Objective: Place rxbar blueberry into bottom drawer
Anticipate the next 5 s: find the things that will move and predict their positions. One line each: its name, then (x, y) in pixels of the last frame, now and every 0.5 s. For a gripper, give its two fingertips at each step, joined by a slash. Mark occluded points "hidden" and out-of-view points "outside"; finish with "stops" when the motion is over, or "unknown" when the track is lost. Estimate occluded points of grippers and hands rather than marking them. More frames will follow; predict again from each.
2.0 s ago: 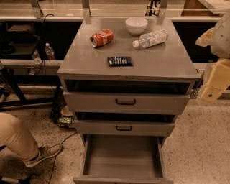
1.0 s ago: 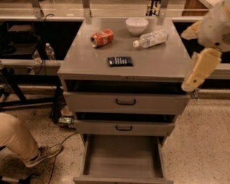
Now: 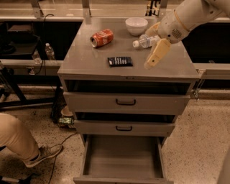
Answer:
robot gripper with yellow fingers: (146, 67)/(146, 33) (135, 67)/(137, 36) (131, 67)/(135, 37) (131, 67)/(135, 38) (131, 68)/(136, 40) (128, 69)/(134, 41) (124, 70)/(131, 43) (122, 70)/(128, 45) (120, 69)/(125, 49) (119, 68)/(122, 52) (118, 66)/(120, 55)

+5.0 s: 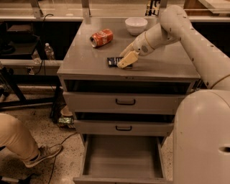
dark blue rxbar snack bar: (120, 63) (120, 63) (120, 63) (124, 49) (125, 45) (127, 56) (132, 73) (133, 95) (133, 104) (136, 111) (142, 126)
robot gripper with yellow fingers: (118, 66)/(120, 55) (118, 65)/(120, 56) (118, 65)/(120, 56) (122, 53)/(125, 41) (123, 49)/(126, 36) (125, 59)/(129, 47) (129, 77)/(133, 65) (130, 98)/(135, 87) (131, 107)/(136, 97) (133, 114)/(138, 105) (139, 128)/(144, 120)

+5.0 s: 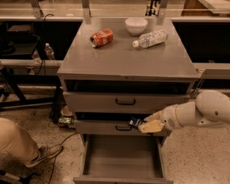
dark blue rxbar snack bar: (142, 126) (143, 137) (143, 143) (142, 148) (140, 154) (138, 159) (138, 159) (135, 158) (131, 158) (130, 157) (128, 156)
robot gripper with yellow fingers: (139, 128)/(144, 120) (141, 140)/(146, 131) (141, 145)/(146, 138) (140, 149)/(145, 142) (137, 155)/(142, 149) (135, 159)/(140, 155) (135, 160)/(140, 155) (133, 159)/(137, 154) (129, 159)/(133, 154) (127, 158)/(132, 153) (125, 158)/(129, 152)

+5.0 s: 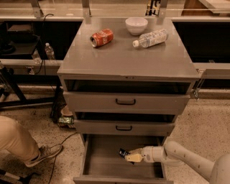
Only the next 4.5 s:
dark blue rxbar snack bar: (128, 156) (124, 154) (121, 154) (120, 154) (118, 153) (118, 153) (116, 152) (116, 151) (115, 153) (116, 153)
robot gripper with yellow fingers: (125, 158)/(129, 152) (122, 157)/(126, 150) (119, 156)/(123, 149) (118, 156)/(122, 149) (116, 155)/(120, 148) (115, 155)/(120, 148) (114, 155)/(118, 148) (114, 153)/(118, 147) (111, 156)/(121, 144) (118, 155)/(129, 141)

